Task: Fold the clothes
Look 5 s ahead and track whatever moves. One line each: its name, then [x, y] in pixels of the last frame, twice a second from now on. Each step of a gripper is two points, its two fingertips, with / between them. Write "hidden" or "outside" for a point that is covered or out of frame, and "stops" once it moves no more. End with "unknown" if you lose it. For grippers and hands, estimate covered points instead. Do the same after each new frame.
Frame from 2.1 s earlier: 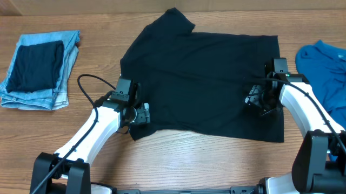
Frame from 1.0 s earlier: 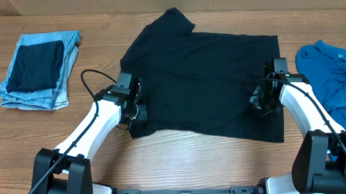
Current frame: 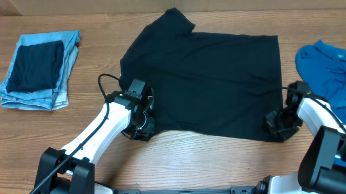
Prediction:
robot's left gripper: [148, 131]/[148, 131] [146, 136]/[146, 136] [141, 148]/[141, 148] [145, 156]/[145, 156] [145, 153]/[146, 153] [147, 148]/[150, 148] [147, 147]/[150, 147] [149, 151]/[149, 151] [152, 146]/[152, 146] [156, 139]/[156, 139] [155, 142]/[155, 142]
robot's right gripper: [269, 133]/[269, 133] [283, 143]/[283, 143] [283, 143]/[283, 143] [283, 143]/[283, 143] [281, 128]/[285, 133] [276, 124]/[292, 147] [282, 111]/[297, 133] [284, 106]/[298, 129] stops

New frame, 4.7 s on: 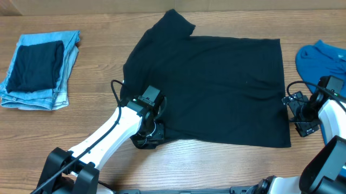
robot's right gripper: [284, 106]/[298, 129] [284, 106]/[298, 129] [285, 95]/[298, 118] [273, 104]/[290, 125] [273, 105]/[289, 125] [272, 107]/[289, 127] [270, 118]/[288, 140] [281, 132]/[300, 155] [278, 131]/[296, 153] [275, 128]/[292, 150] [279, 143]/[279, 143]

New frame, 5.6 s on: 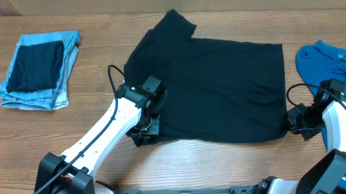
black t-shirt: [204, 86] [202, 80] [200, 74] [200, 72] stops
robot's left gripper: [145, 135]/[145, 135] [136, 121]/[136, 121] [135, 95]/[135, 95] [138, 72]/[138, 72] [141, 61]/[141, 61] [140, 65]/[141, 65] [131, 51]/[147, 58] [131, 74]/[148, 75] [136, 103]/[149, 102] [134, 103]/[143, 103] [134, 98]/[141, 99]
robot's right gripper: [287, 129]/[287, 129] [287, 113]/[287, 113] [286, 97]/[286, 97] [282, 87]/[282, 87] [285, 86]/[285, 86] [281, 84]/[281, 84] [275, 67]/[288, 85] [271, 71]/[291, 85] [270, 74]/[290, 88] stops

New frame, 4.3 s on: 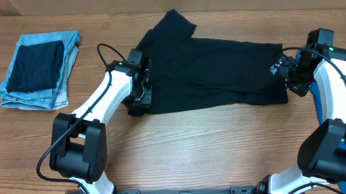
robot's left gripper: [137, 104]/[146, 104] [132, 98]/[141, 99] [138, 98]/[138, 98] [136, 89]/[136, 89] [129, 94]/[140, 97] [128, 88]/[143, 91] [129, 81]/[145, 83] [128, 82]/[145, 85] [128, 83]/[145, 86] [128, 83]/[145, 87] [128, 71]/[151, 72]
robot's right gripper: [270, 74]/[290, 88] [270, 74]/[290, 88] [270, 74]/[290, 88] [270, 74]/[290, 88] [273, 88]/[292, 101] [271, 82]/[284, 95] [268, 85]/[275, 94] [269, 84]/[276, 93] [269, 87]/[269, 87] [258, 54]/[268, 68] [249, 68]/[267, 77]

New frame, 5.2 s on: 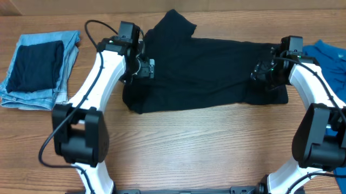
robot's left gripper: [132, 77]/[152, 75] [138, 83]/[157, 79] [137, 85]/[152, 83] [142, 77]/[146, 77] [134, 76]/[145, 74] [140, 81]/[147, 79] [141, 75]/[141, 75] [140, 65]/[140, 65] [138, 56]/[138, 56] [125, 53]/[142, 53] [130, 86]/[144, 83]
robot's right gripper: [250, 76]/[267, 83] [262, 85]/[262, 85] [259, 94]/[259, 94] [259, 94]/[259, 94] [259, 94]/[259, 94] [259, 94]/[259, 94] [259, 94]/[259, 94] [259, 94]/[259, 94] [259, 94]/[259, 94] [258, 95]/[259, 95] [278, 90]/[280, 91]

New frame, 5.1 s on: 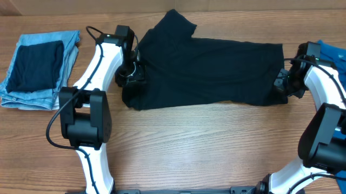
black t-shirt: [200, 68] [200, 68] [200, 69] [200, 70] [200, 71] [200, 71] [200, 71] [200, 71] [196, 74] [193, 78] [190, 80]
robot's left gripper: [132, 87]/[146, 84] [151, 88]/[156, 87] [145, 95]/[149, 95] [127, 92]/[130, 92] [119, 58]/[128, 58] [140, 38]/[140, 38] [144, 45]/[144, 45] [138, 57]/[138, 57] [124, 71]/[124, 71] [120, 64]/[122, 64] [126, 22]/[148, 26]
robot's right gripper: [279, 90]/[279, 90] [275, 94]/[276, 94] [273, 98]/[273, 98] [276, 104]/[276, 104] [282, 81]/[285, 82] [274, 50]/[274, 50] [261, 63]/[261, 63] [259, 71]/[259, 71] [249, 75]/[249, 75] [247, 53]/[253, 54] [256, 43]/[268, 44]

